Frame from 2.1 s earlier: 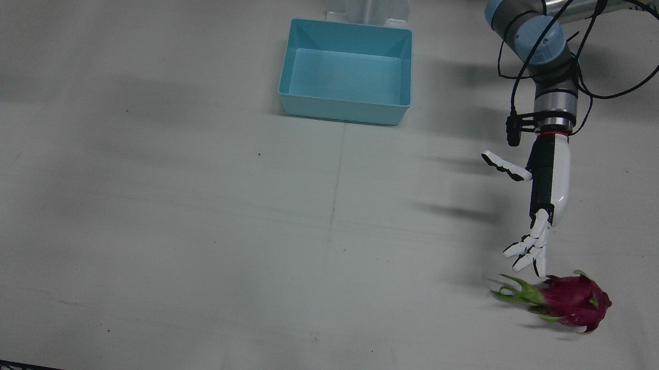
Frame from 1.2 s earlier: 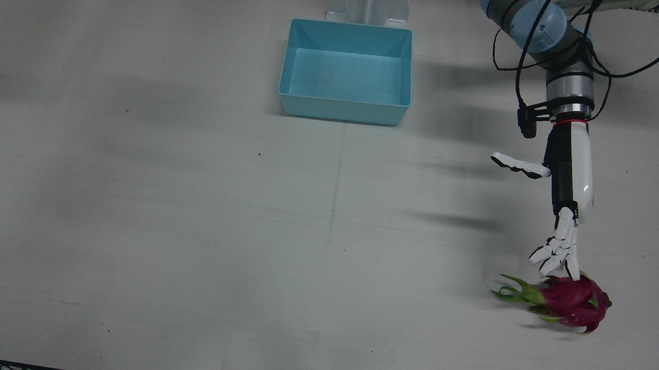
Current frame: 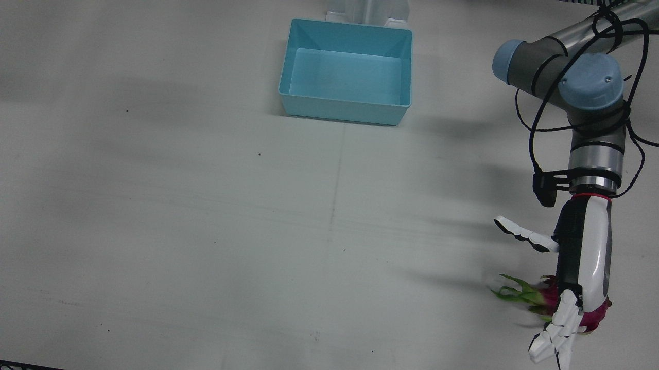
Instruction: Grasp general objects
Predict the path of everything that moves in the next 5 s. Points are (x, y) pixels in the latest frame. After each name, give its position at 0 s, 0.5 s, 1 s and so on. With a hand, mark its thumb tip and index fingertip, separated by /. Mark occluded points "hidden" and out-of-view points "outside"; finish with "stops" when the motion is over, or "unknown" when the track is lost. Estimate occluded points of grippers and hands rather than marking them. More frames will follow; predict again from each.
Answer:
robot hand: (496, 220)/(533, 359) (572, 252)/(555, 364) (631, 276)/(573, 369) outside outside outside outside outside outside (569, 217)/(586, 332) (560, 222)/(585, 336)

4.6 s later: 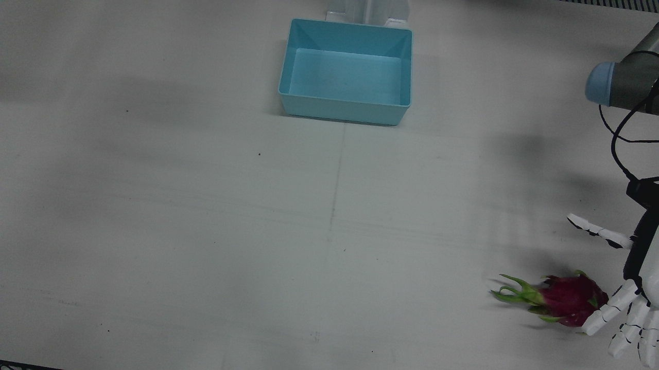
dragon fruit: (564, 300) (564, 300) (564, 300) (564, 300) (564, 300) (564, 300) (564, 300) (564, 286) (564, 269) (564, 259) (564, 257)
robot hand: (569, 217)/(586, 332) (558, 223)/(585, 336) (548, 230)/(583, 339) (540, 238)/(577, 341) (532, 246)/(571, 342) (531, 257)/(565, 339) (534, 270)/(558, 335) (538, 276)/(565, 319) (542, 280)/(575, 301) (547, 270)/(581, 290) (550, 246)/(584, 287)

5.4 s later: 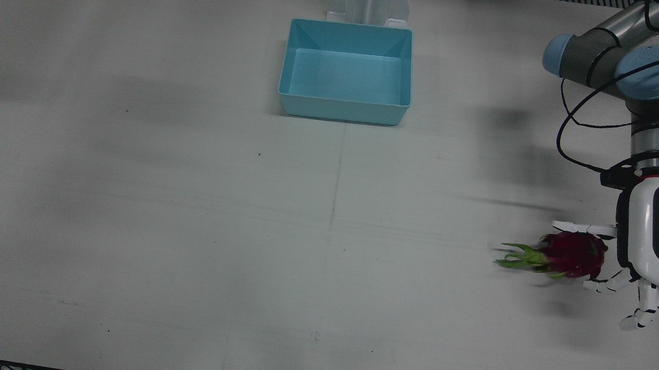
dragon fruit: (564, 255) (564, 255) (564, 255) (564, 255) (564, 255) (564, 255) (567, 256) (570, 257) (572, 258) (568, 255) (543, 238)
robot hand: (554, 224)/(586, 285) (568, 221)/(626, 323) (554, 213)/(602, 307) (546, 212)/(590, 302) (542, 215)/(585, 304) (538, 218)/(580, 305) (537, 221)/(578, 302) (537, 225)/(577, 298) (536, 230)/(576, 293) (531, 235)/(573, 278) (522, 230)/(549, 267)

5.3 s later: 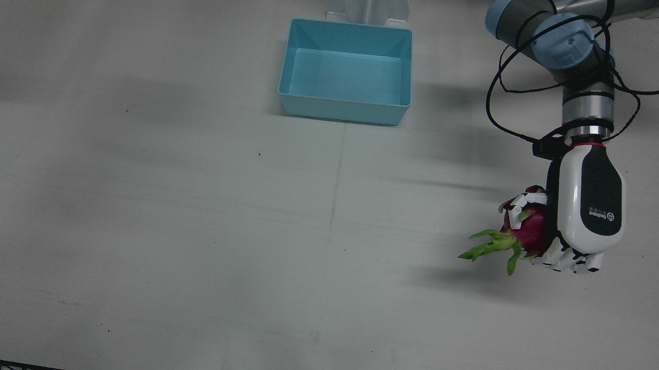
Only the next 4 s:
dragon fruit: (525, 227) (521, 228) (471, 174) (422, 121) (378, 72) (350, 36) (324, 3) (317, 2) (312, 1)
robot hand: (515, 226)/(532, 260) (517, 230)/(531, 267) (470, 173)/(467, 207) (422, 116)/(403, 147) (382, 64)/(348, 92) (365, 32)/(321, 54) (348, 2)/(295, 17) (339, 1)/(288, 9) (334, 0)/(282, 3)

